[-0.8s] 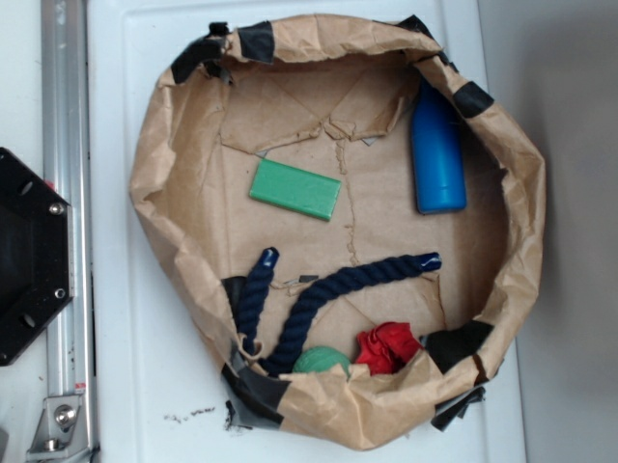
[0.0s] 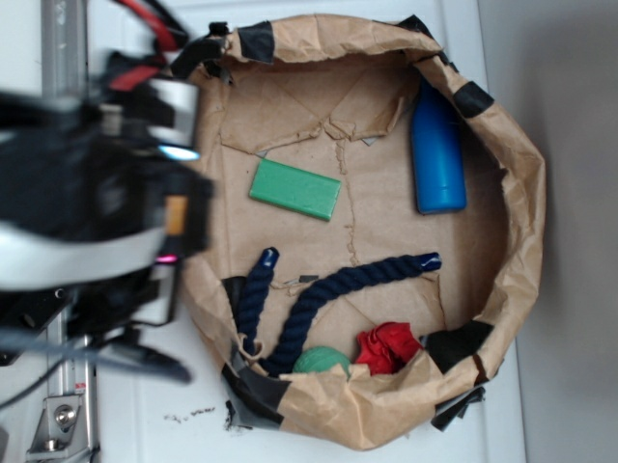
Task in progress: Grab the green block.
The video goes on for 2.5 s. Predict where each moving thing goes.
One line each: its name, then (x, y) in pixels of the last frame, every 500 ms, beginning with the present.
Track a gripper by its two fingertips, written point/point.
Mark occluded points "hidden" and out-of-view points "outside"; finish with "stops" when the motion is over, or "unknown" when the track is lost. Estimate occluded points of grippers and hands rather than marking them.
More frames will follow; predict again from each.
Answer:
green block: (295, 189) (295, 189) (300, 186) (318, 183) (324, 176) (320, 191)
robot gripper: (179, 108)/(156, 291) (291, 115)/(254, 255) (312, 135)/(289, 232) (325, 158)/(313, 209) (332, 150)/(320, 205) (327, 160)/(316, 225)

